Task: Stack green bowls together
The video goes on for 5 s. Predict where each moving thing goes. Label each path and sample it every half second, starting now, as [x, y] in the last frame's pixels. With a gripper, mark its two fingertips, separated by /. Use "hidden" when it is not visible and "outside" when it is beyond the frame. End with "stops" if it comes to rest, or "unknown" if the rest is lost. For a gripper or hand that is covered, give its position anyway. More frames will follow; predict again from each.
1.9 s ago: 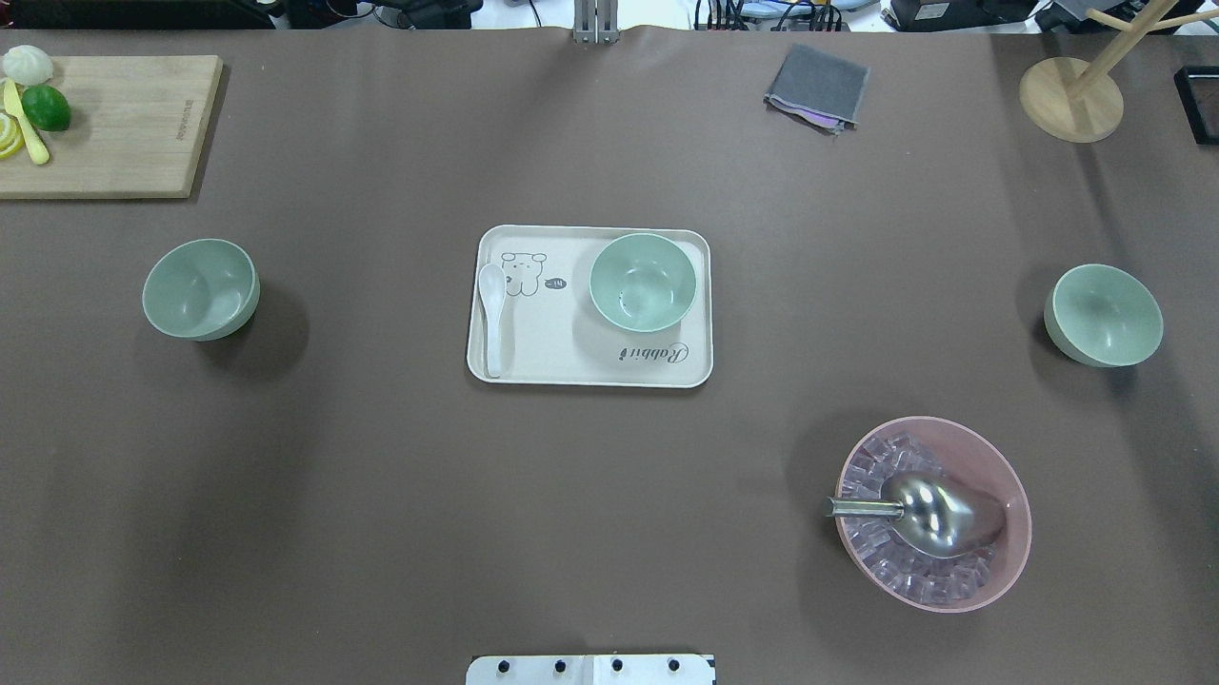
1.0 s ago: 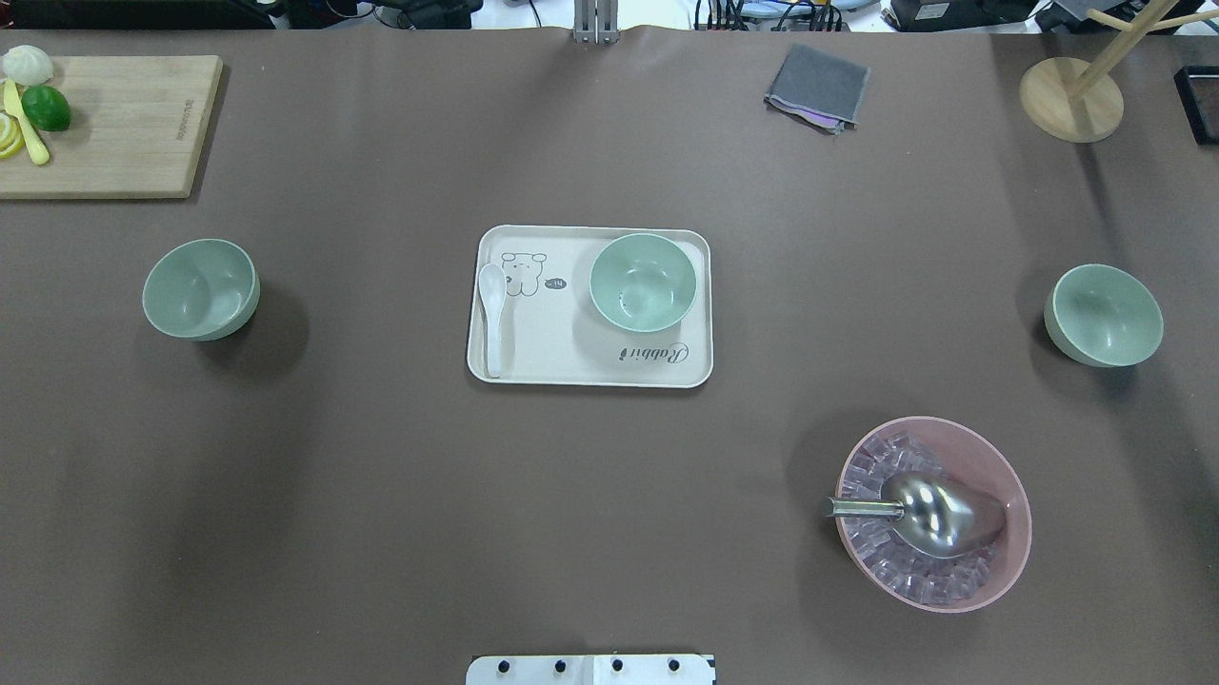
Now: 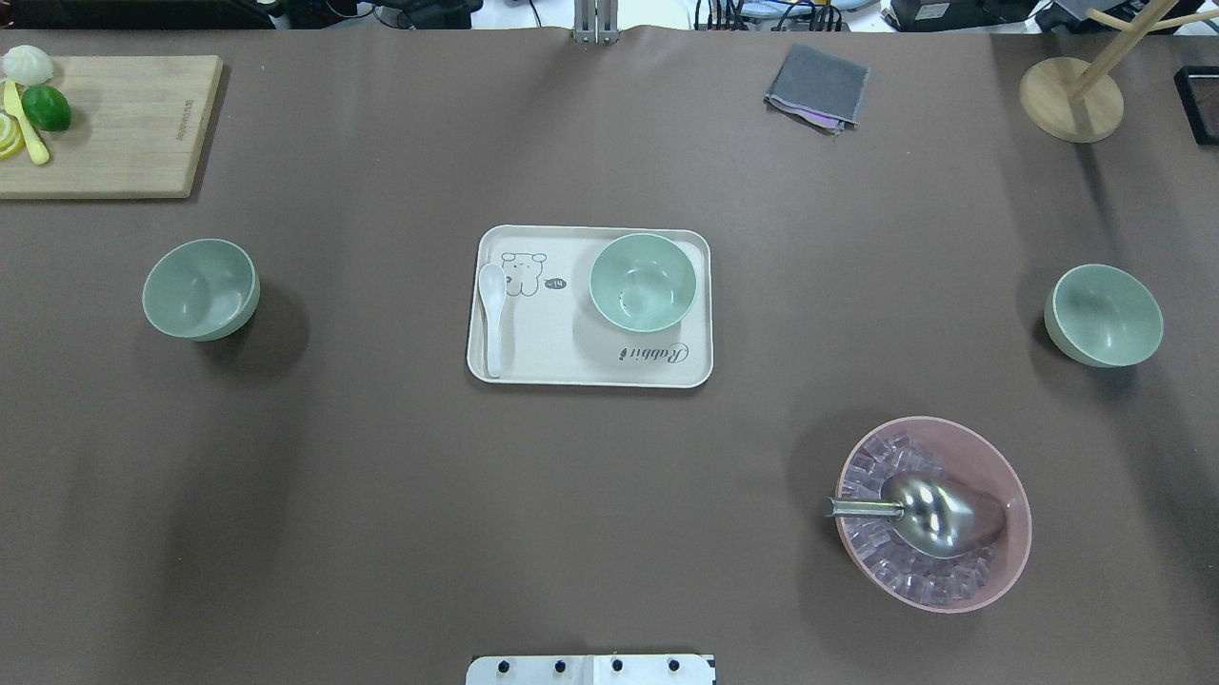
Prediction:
green bowl: [200, 289] [200, 289] [200, 289] [200, 289] [200, 289] [200, 289] [200, 289] [207, 291] [235, 277] [332, 236] [473, 232]
robot's left gripper: outside outside outside/[26, 213] [51, 241]/[124, 242] [95, 252]/[156, 256] [124, 269]/[172, 274] [138, 281]/[176, 286] [158, 284]/[161, 284] [181, 277]/[183, 277] [268, 237]/[271, 237] [416, 250]/[419, 249]

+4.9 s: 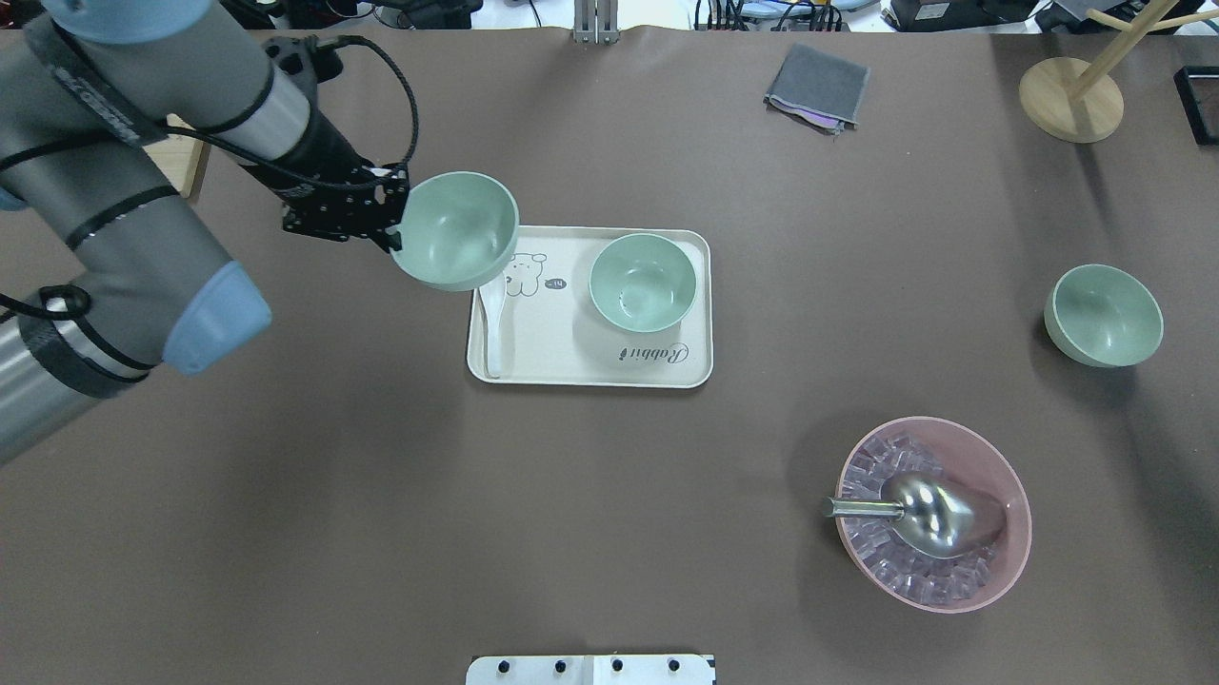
green bowl: [453, 230] [560, 238] [636, 242] [648, 242] [644, 250] [641, 257] [642, 263] [645, 267] [643, 270] stops
robot's left gripper: [390, 243]/[393, 242] [507, 268]/[510, 267] [581, 262]/[584, 261] [592, 262]/[594, 261] [593, 269]/[595, 268] [585, 273]/[588, 272] [589, 278]/[591, 277] [592, 284]/[595, 283] [586, 288]/[589, 287] stops

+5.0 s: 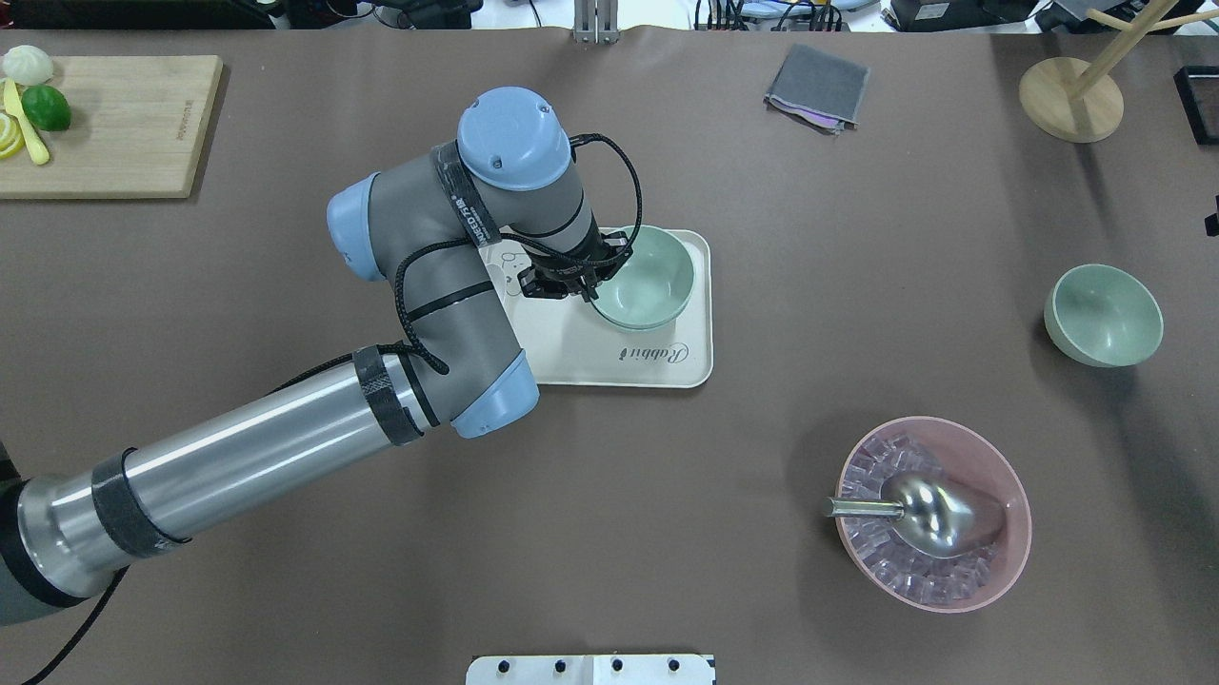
robot's left gripper: [588, 293]/[590, 292] [588, 292]/[590, 291] [587, 292]/[589, 291] [587, 292]/[590, 291] [587, 292]/[590, 291] [580, 295]/[606, 283] [555, 271]/[617, 242] [409, 239]/[478, 210] [238, 212]/[314, 200] [110, 205]/[183, 210] [77, 212]/[149, 220]
robot's right gripper: [1210, 228]/outside [1210, 228]/outside [1210, 227]/outside [1210, 227]/outside [1210, 227]/outside [1210, 227]/outside [1210, 226]/outside [1192, 236]/outside [1174, 255]/outside [1164, 271]/outside [1144, 283]/[1206, 286]

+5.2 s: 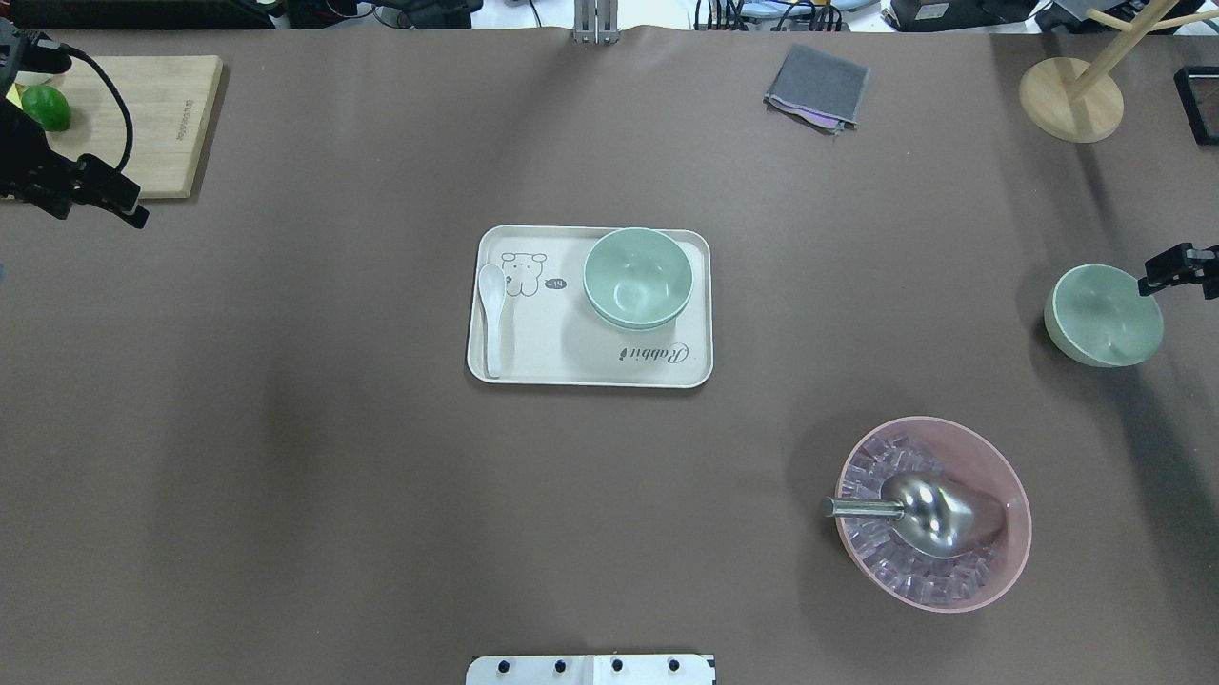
green bowl: [1103, 316] [1103, 316] [1103, 316] [1106, 316] [1086, 301] [1039, 255] [977, 206] [893, 197] [799, 207] [704, 225] [644, 239]
robot's left gripper: [69, 211]/[141, 221] [39, 210]/[109, 222] [36, 214]/[106, 225] [35, 214]/[106, 225] [35, 214]/[106, 225] [16, 210]/[88, 220] outside outside outside stops
robot's right gripper: [1143, 288]/[1203, 291] [1143, 309]/[1191, 311] [1144, 320]/[1172, 320] [1151, 320]/[1158, 320] [1141, 309]/[1144, 309] [1084, 256]/[1087, 257] [1034, 207]/[1037, 208] [943, 206]/[947, 207] [851, 213]/[855, 214] [756, 243]/[759, 244] [699, 258]/[702, 259]

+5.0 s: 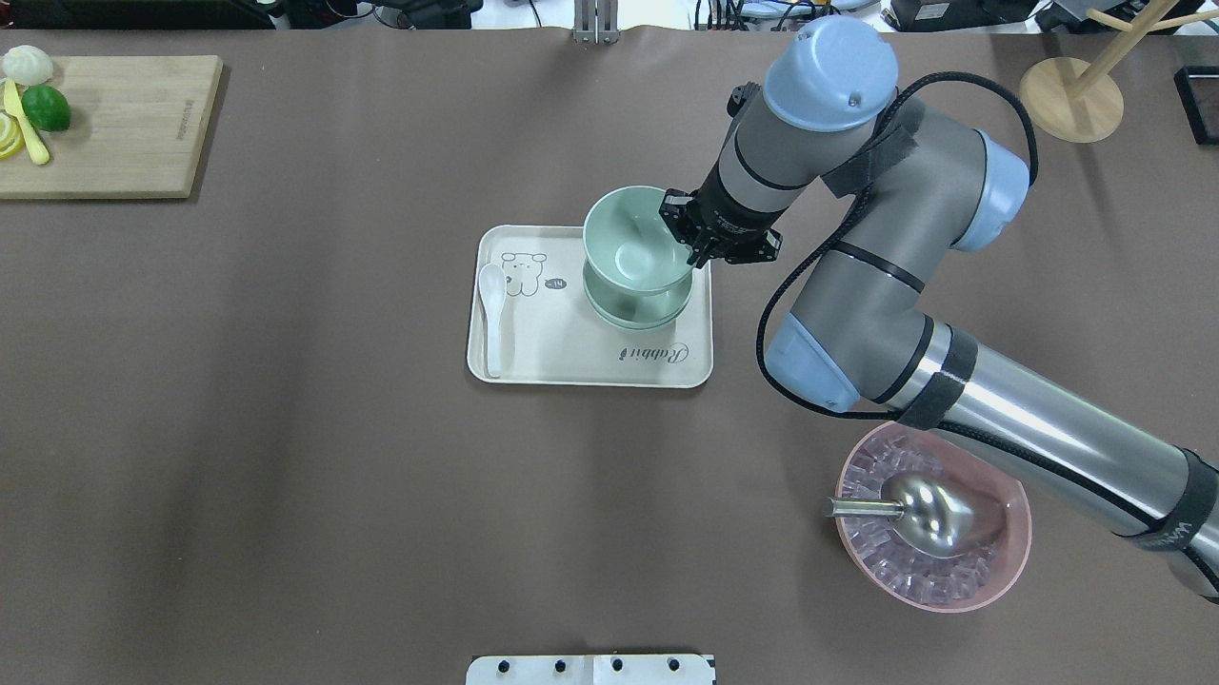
green bowl: [640, 240] [631, 252] [638, 261] [637, 263] stops
robot's right gripper: [696, 259]/[699, 260] [683, 270]/[686, 271] [689, 278]/[693, 279] [688, 281]/[691, 282] stops

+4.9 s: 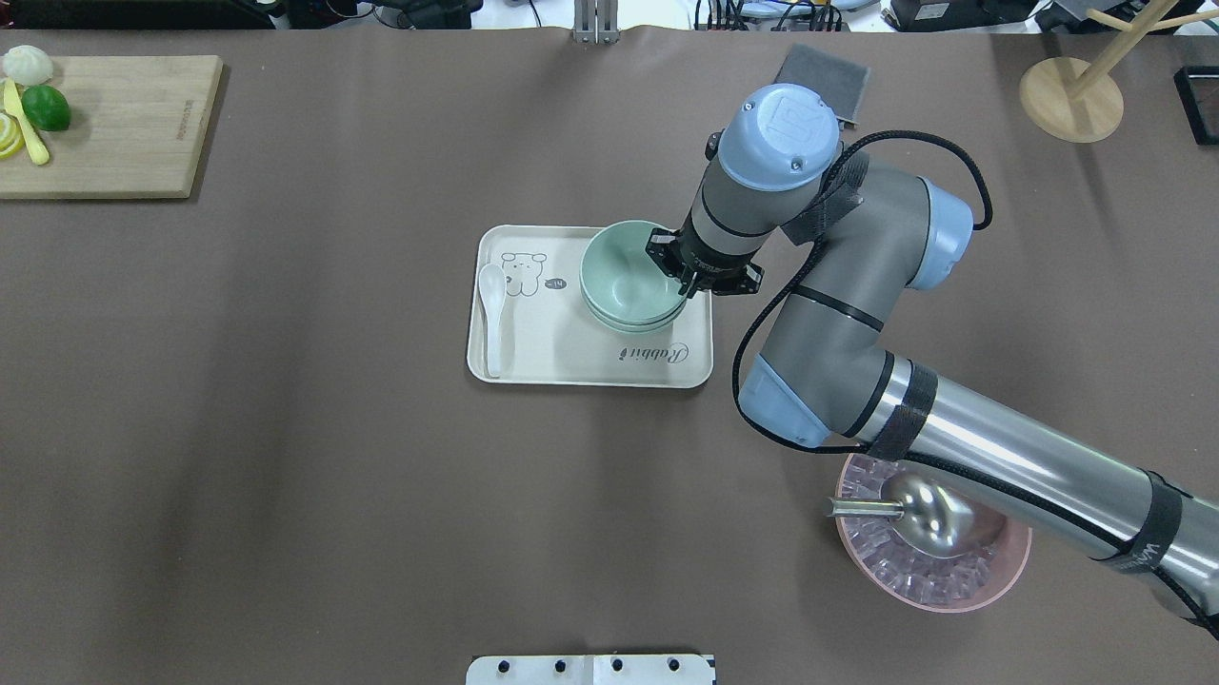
robot's right gripper: [686, 288]/[689, 290] [686, 289]/[689, 290] [686, 290]/[689, 291] [673, 281]/[696, 289] [651, 267]/[719, 289] [689, 235]/[758, 253] [892, 175]/[963, 179] [1176, 192]/outside outside outside outside

